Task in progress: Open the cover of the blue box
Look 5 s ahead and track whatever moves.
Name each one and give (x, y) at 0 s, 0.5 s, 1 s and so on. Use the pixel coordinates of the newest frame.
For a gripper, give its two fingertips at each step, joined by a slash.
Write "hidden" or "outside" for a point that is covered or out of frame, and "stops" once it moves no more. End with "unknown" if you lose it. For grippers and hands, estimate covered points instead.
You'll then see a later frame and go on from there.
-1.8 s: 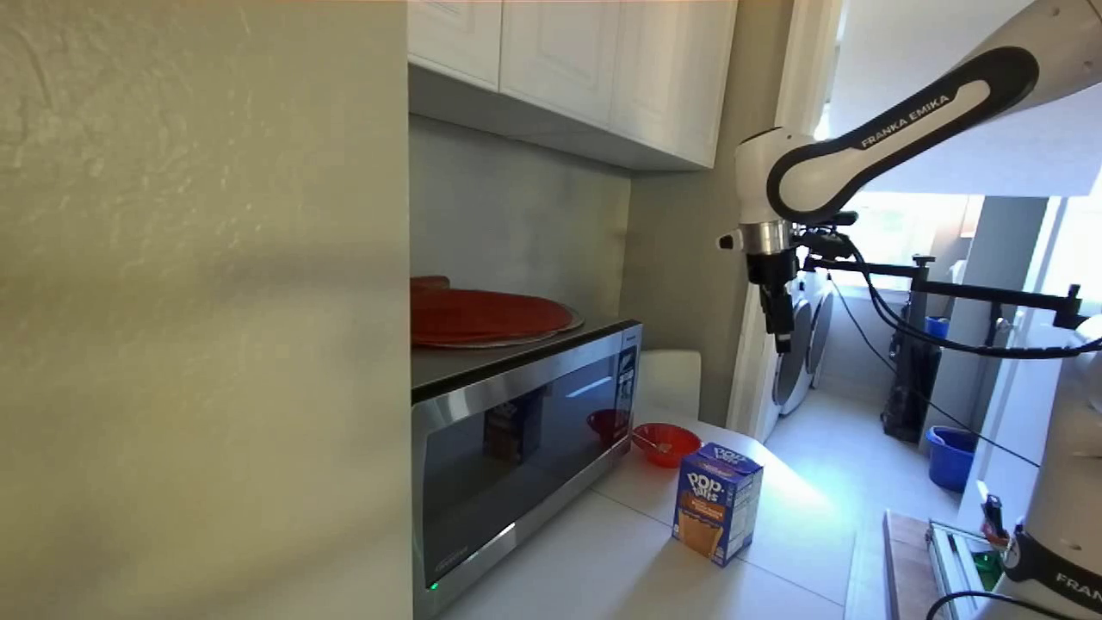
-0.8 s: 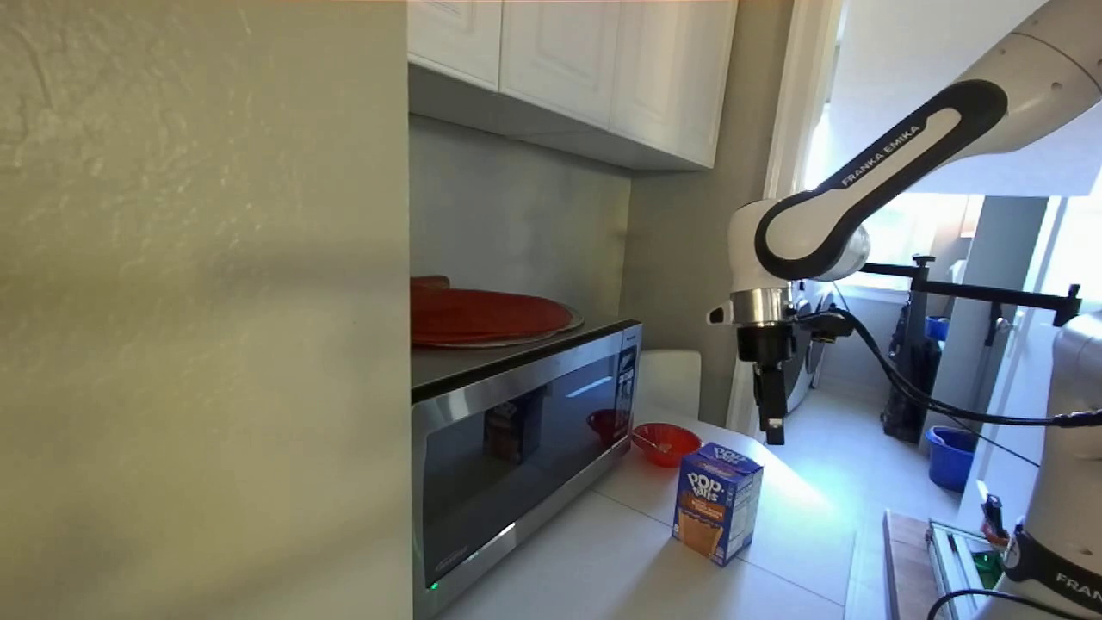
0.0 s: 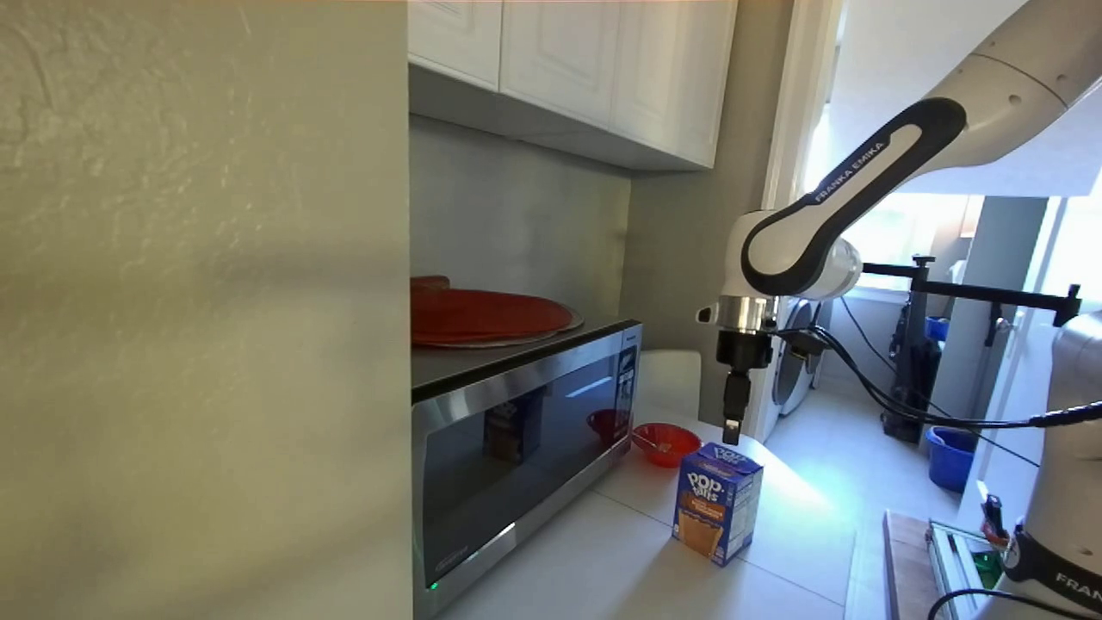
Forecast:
blue Pop-Tarts box: (718, 503) (718, 503) (718, 503) (718, 503) (718, 503) (718, 503) (711, 506) (704, 509) stops
gripper: (733, 430)/(730, 443) (734, 430)/(731, 442) (745, 439)/(737, 450) (751, 449)/(740, 459) (746, 453)/(734, 462) (742, 466)/(728, 475) (730, 473)/(719, 478) (720, 474)/(717, 475) (721, 473)/(716, 476) (726, 454)/(712, 458) (737, 458)/(723, 462)

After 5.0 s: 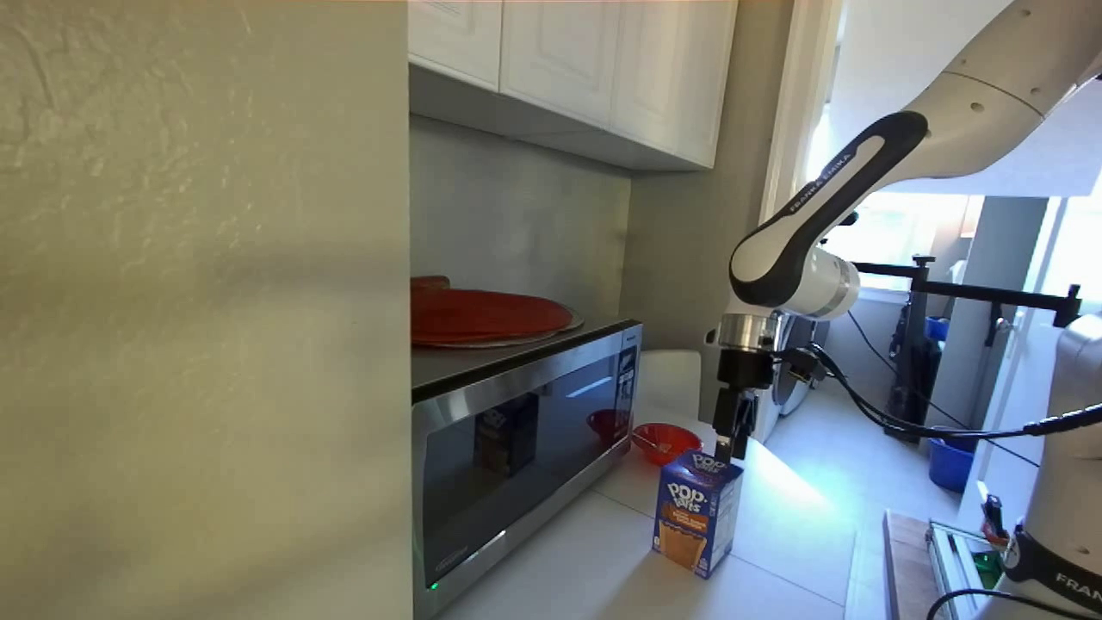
gripper: (737, 458)/(723, 462) (738, 473)/(724, 481) (733, 475)/(720, 483) (723, 466)/(706, 469) (728, 475)/(709, 478) (726, 485)/(706, 487) (717, 488)/(709, 489) (719, 481)/(703, 483) (722, 452)/(703, 449) (733, 447)/(720, 445) (741, 451)/(740, 446)

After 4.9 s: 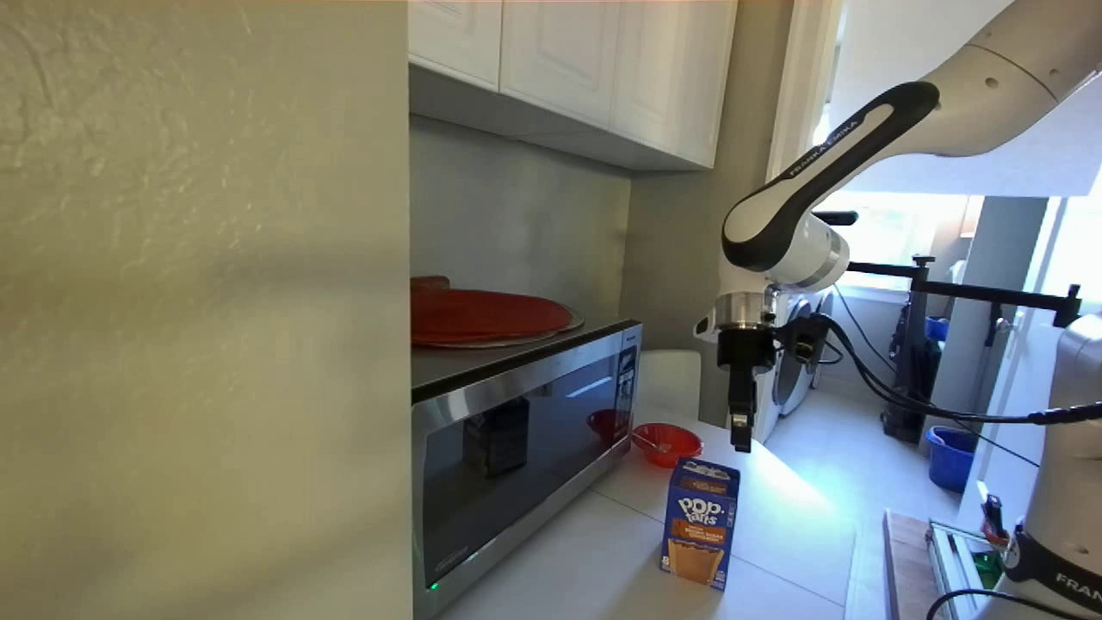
blue Pop-Tarts box: (701, 524) (701, 524) (701, 524) (701, 524) (701, 524) (690, 512) (680, 501) (664, 492) stops
gripper: (744, 451)/(741, 447) (728, 452)/(727, 445) (711, 466)/(708, 462) (704, 487)/(700, 486) (696, 480)/(695, 480) (702, 477)/(702, 477) (679, 455)/(679, 455) (657, 447)/(657, 448) (650, 464)/(650, 465) (665, 490)/(666, 492) (670, 481)/(683, 508)

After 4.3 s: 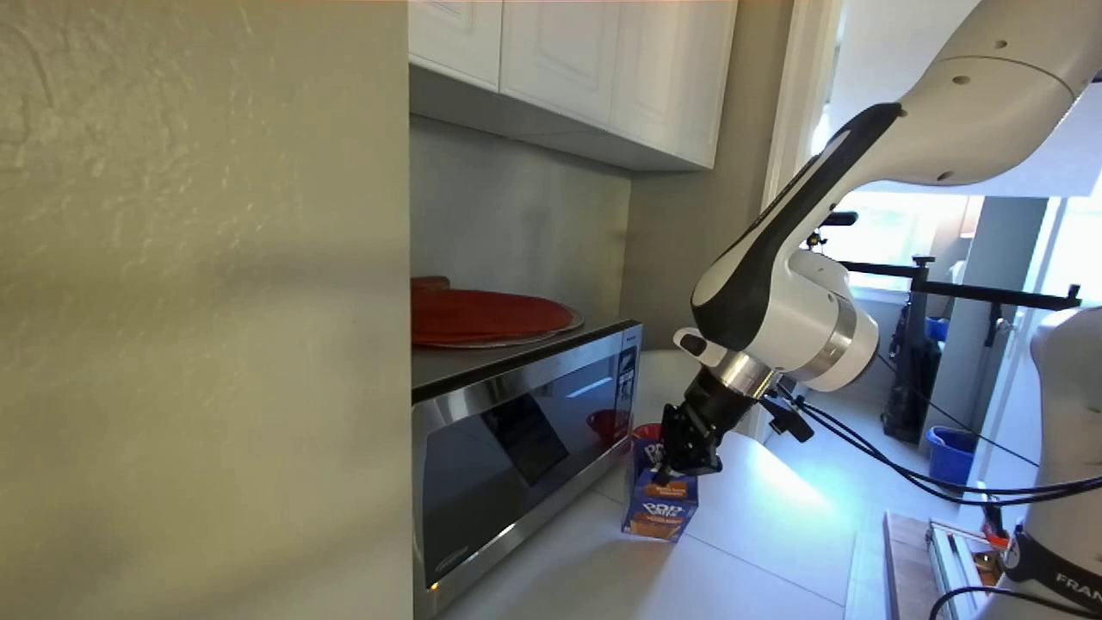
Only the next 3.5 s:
gripper: (656, 480)/(657, 481) (669, 487)/(677, 503) (671, 471)/(690, 509) (671, 459)/(690, 501) (670, 461)/(686, 500) (655, 443)/(661, 469) (660, 389)/(658, 401) (702, 344)/(695, 352)

